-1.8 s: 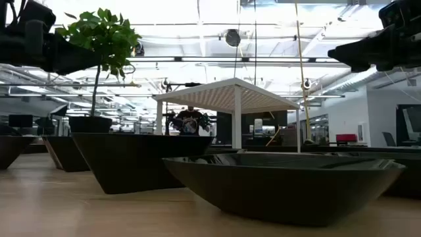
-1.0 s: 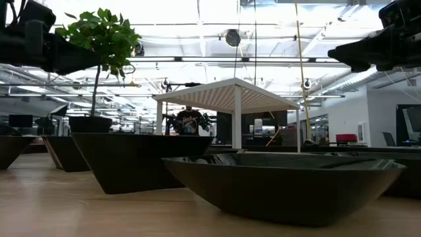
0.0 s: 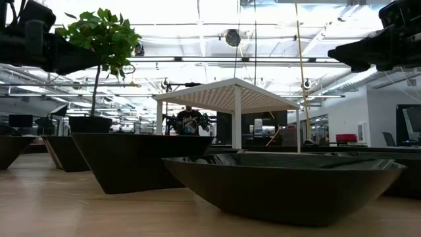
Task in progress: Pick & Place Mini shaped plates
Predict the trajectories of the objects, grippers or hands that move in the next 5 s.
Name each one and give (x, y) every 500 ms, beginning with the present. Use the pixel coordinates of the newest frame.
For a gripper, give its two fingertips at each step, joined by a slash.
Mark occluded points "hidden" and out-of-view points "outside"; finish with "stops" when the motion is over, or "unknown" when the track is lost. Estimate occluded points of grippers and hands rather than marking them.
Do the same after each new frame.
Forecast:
robot's right gripper: (335, 49)/(330, 53) (335, 49)/(329, 53) (335, 49)/(329, 53) (335, 49)/(329, 53) (335, 49)/(329, 53) (335, 49)/(329, 53) (335, 49)/(329, 53) (335, 49)/(329, 53) (335, 49)/(329, 53) (335, 42)/(329, 47) (337, 15)/(331, 26)

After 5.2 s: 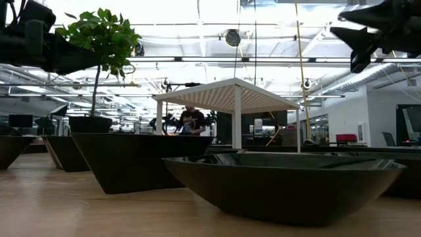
mini black plate: hidden hidden hidden hidden hidden (378, 136) (319, 64) hidden hidden hidden hidden
robot's right gripper: (339, 16)/(331, 28) (344, 71)/(335, 87) (388, 146)/(377, 151) (396, 154)/(388, 156) (391, 153)/(390, 154) (379, 134)/(379, 134) (328, 74)/(328, 74) (263, 36)/(263, 36) (252, 87)/(252, 87) (251, 92)/(252, 93) (252, 61)/(256, 65)

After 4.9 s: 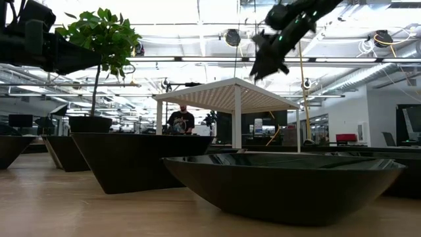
mini black plate: hidden hidden hidden hidden hidden hidden hidden (320, 142) (295, 76) (232, 22) hidden
robot's right gripper: (251, 74)/(255, 77) (278, 3)/(275, 12) (337, 11)/(327, 22) (341, 112)/(333, 109) (320, 137)/(313, 135) (328, 157)/(320, 154) (327, 157)/(325, 156) (319, 132)/(319, 132) (296, 71)/(296, 71) (240, 25)/(240, 25) (242, 68)/(242, 68)

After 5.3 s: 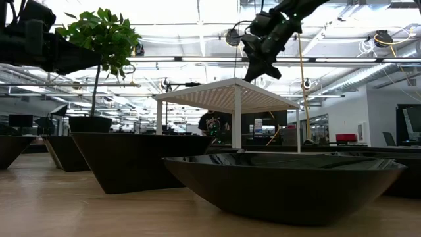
robot's right gripper: (246, 81)/(246, 81) (255, 87)/(255, 87) (253, 86)/(253, 86) (253, 87)/(255, 88) (264, 56)/(265, 59) (354, 32)/(348, 41) (403, 117)/(385, 120) outside/(400, 155) outside/(410, 160) (410, 159)/(408, 159) (405, 156)/(403, 156)

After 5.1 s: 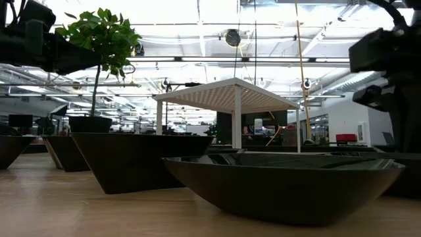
mini black plate: (399, 155) hidden hidden hidden hidden hidden (366, 96) (288, 33) (240, 47) hidden hidden
robot's right gripper: (402, 149)/(400, 149) (368, 87)/(367, 87) (387, 123)/(374, 126) (397, 152)/(387, 151) (398, 158)/(392, 157) (393, 147)/(392, 147) (360, 93)/(360, 93) (279, 21)/(279, 21) (234, 46)/(234, 46) (247, 82)/(247, 82) (248, 89)/(248, 89)

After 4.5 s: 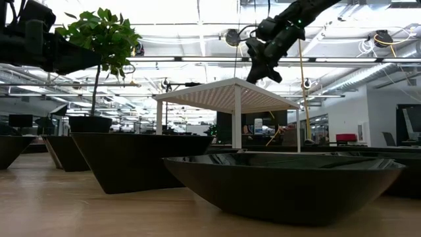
robot's right gripper: (247, 82)/(247, 82) (248, 89)/(248, 89) (247, 87)/(247, 88) (248, 84)/(250, 86) (244, 27)/(243, 32) (300, 28)/(295, 34) (318, 119)/(310, 123) (327, 144)/(320, 147) (319, 136)/(314, 138) (322, 151)/(318, 150) (329, 160)/(324, 158)

